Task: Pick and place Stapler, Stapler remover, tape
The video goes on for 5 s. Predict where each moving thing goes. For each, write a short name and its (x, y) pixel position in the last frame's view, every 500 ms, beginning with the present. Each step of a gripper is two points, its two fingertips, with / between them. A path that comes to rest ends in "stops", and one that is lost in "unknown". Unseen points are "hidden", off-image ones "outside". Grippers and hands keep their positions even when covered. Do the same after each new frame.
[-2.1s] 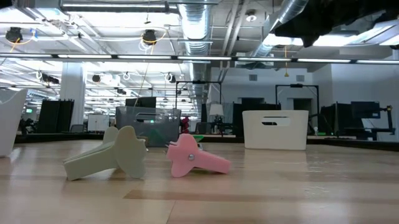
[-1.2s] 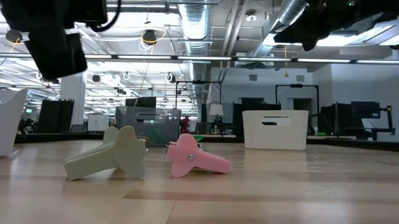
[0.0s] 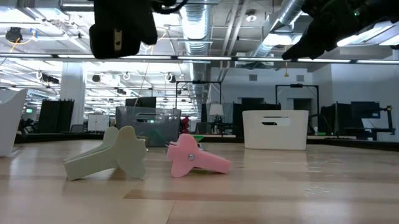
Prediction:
beige staple remover: (111, 154) (111, 154) (111, 154) (111, 154) (111, 154) (111, 154) (109, 154) (110, 152) (146, 87) (158, 46) (184, 51)
robot's left gripper: (150, 38)/(150, 37) (121, 82)/(121, 82) (88, 104)/(88, 92) (106, 131)/(109, 118) (115, 134)/(119, 121) (109, 140)/(113, 125) (106, 151)/(108, 141) (112, 145)/(112, 144) (153, 88)/(153, 88) (156, 38)/(156, 38) (165, 44)/(165, 44)
robot's right gripper: (283, 57)/(283, 57) (284, 60)/(284, 60) (285, 62)/(285, 62) stops

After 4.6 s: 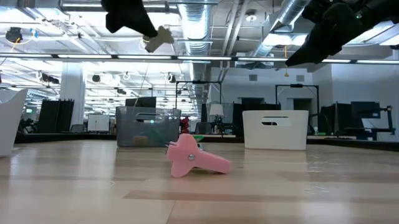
beige staple remover: (159, 39) (190, 54) (221, 69) (248, 82) (254, 92) (255, 102) hidden hidden hidden hidden hidden
robot's left gripper: (156, 36)/(156, 36) (170, 42)/(171, 42) (215, 57)/(215, 57) (241, 77)/(241, 77) (245, 97)/(245, 97) (246, 102)/(246, 102) (246, 100)/(249, 96) (243, 56)/(243, 55) outside outside outside
robot's right gripper: (286, 64)/(286, 64) (285, 63)/(285, 63) (285, 61)/(285, 61) (286, 54)/(286, 54) (286, 55)/(286, 55) (285, 54)/(285, 54) (285, 54)/(285, 54) (282, 47)/(282, 47) (282, 45)/(282, 45) (280, 41)/(280, 41) (280, 41)/(280, 41)

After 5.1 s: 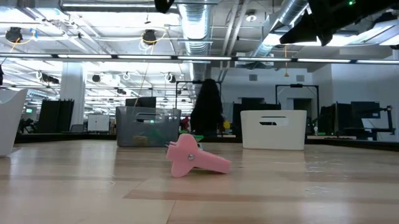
robot's left gripper: outside outside (164, 20)/(164, 20) (130, 8)/(130, 8) (157, 0)/(157, 0) (174, 37)/(174, 37) (183, 51)/(183, 51) (187, 79)/(187, 79) (203, 85)/(193, 84) (203, 91)/(194, 91) (192, 128)/(179, 127)
robot's right gripper: (280, 41)/(280, 41) (280, 41)/(280, 41) (279, 34)/(279, 34) (266, 26)/(266, 26) (259, 35)/(259, 35) (262, 35)/(262, 35) (263, 39)/(263, 39) (264, 43)/(264, 43) (265, 45)/(265, 45) (267, 49)/(267, 49) (267, 50)/(267, 50)

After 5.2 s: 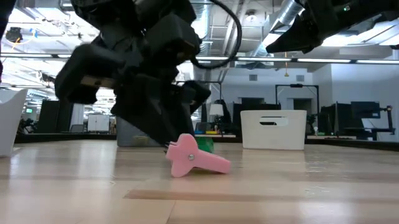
green tape dispenser: (202, 148) (213, 155) (213, 155) (213, 155) (214, 155) (214, 141) (215, 105) (217, 69) (200, 78) (180, 98) (159, 117)
robot's left gripper: (191, 145)/(176, 146) (207, 140)/(194, 141) (211, 129)/(202, 121) (217, 133)/(214, 128) (214, 154)/(211, 149) (213, 152)/(213, 152) (223, 141)/(223, 141) (225, 67)/(225, 67) (181, 74)/(181, 74) (152, 108)/(152, 108) (153, 111)/(153, 111)

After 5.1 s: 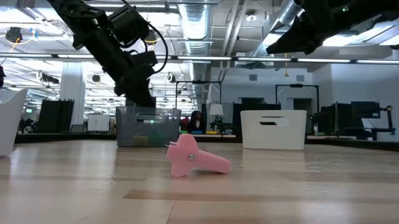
pink staple remover: (195, 157) (195, 157) (195, 157) (195, 157) (195, 157) (195, 157) (195, 157) (195, 157) (195, 157) (200, 144) (232, 100)
green tape dispenser: (155, 121) (156, 136) stops
robot's left gripper: (154, 110)/(155, 110) (168, 98)/(168, 97) (172, 60)/(172, 60) (204, 48)/(204, 48) (194, 82)/(192, 79) (182, 125)/(174, 119) (189, 139)/(183, 131) (188, 138)/(184, 133) (195, 140)/(192, 134) (199, 157)/(198, 155) (230, 108)/(230, 108)
robot's right gripper: (267, 51)/(267, 51) (267, 51)/(267, 51) (267, 51)/(267, 51) (267, 52)/(267, 52) (268, 52)/(268, 52) (268, 52)/(268, 52) (267, 52)/(267, 52) (267, 52)/(267, 52) (267, 52)/(267, 52) (267, 52)/(267, 52) (274, 37)/(274, 37)

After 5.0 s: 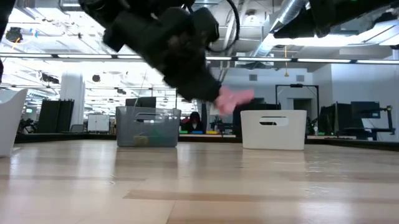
pink staple remover: (232, 100) (239, 68) (259, 96) (261, 108) hidden hidden hidden hidden hidden hidden hidden
robot's left gripper: (230, 108)/(230, 108) (239, 71)/(239, 71) (256, 92)/(256, 92) (256, 109)/(257, 109) (253, 110)/(257, 109) (243, 82)/(243, 82) (155, 21)/(155, 21) (113, 8)/(113, 8) (116, 16)/(116, 16) stops
robot's right gripper: (274, 37)/(274, 37) (291, 21)/(291, 21) (291, 22)/(291, 22) (291, 22)/(291, 22) (291, 23)/(291, 23) (294, 11)/(294, 11) (298, 1)/(298, 1) (317, 12)/(317, 12) (323, 11)/(323, 11) outside outside

